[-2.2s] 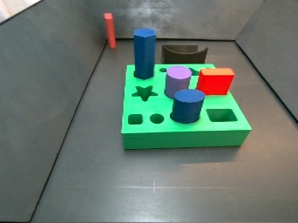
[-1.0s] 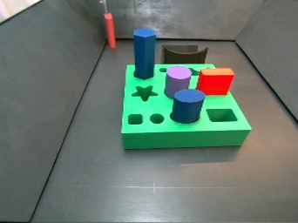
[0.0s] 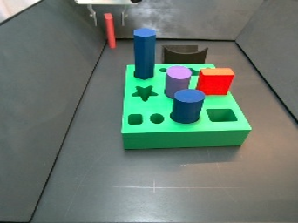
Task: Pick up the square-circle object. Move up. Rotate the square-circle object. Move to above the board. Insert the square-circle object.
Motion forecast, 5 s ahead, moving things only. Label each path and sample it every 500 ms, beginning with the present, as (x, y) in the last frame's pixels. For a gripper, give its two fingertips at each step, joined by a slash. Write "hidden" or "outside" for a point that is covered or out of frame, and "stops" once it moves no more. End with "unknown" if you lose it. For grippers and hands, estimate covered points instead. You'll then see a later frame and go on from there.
red two-legged square-circle peg: (110, 31) (110, 30) (111, 29) (110, 26) (110, 19) (114, 12) (122, 4) (129, 0) (129, 0) (128, 13) (130, 33)
gripper: (122, 25)/(99, 25) (117, 26)/(103, 27) (117, 25)/(107, 25) (116, 24)/(106, 24) (116, 15)/(105, 15) (120, 6)/(109, 6) outside outside outside (138, 4)/(123, 3) (138, 28)/(125, 28)

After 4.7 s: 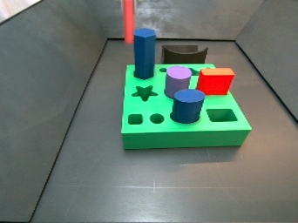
red two-legged square-circle peg: (129, 21) (130, 40) (132, 53) stops
gripper: (138, 16)/(124, 15) (138, 37)/(125, 37) (139, 48)/(126, 48) (147, 47)/(119, 47) (147, 29)/(117, 29) (146, 23)/(117, 21) (144, 25)/(119, 20) (141, 26)/(123, 19) (136, 27)/(127, 18) (131, 27)/(132, 18) (130, 41)/(132, 30)

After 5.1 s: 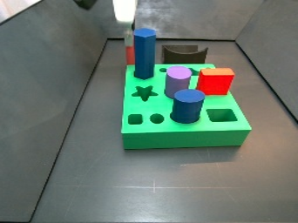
red two-legged square-circle peg: (131, 53) (131, 53) (125, 38) (117, 20) (109, 4) (103, 0) hidden hidden hidden hidden hidden
gripper: (131, 45)/(132, 34) (131, 52)/(132, 47) (124, 40)/(125, 35) (116, 21)/(118, 17) outside outside outside outside outside outside outside

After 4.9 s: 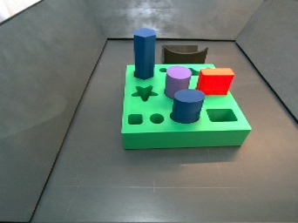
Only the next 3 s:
red two-legged square-circle peg: hidden hidden (132, 35) (144, 67) (144, 87) (148, 94) (149, 104)
gripper: outside outside (147, 35)/(121, 36) (158, 68)/(134, 68) (155, 90)/(133, 90) (160, 95)/(138, 95) (161, 107)/(140, 107)

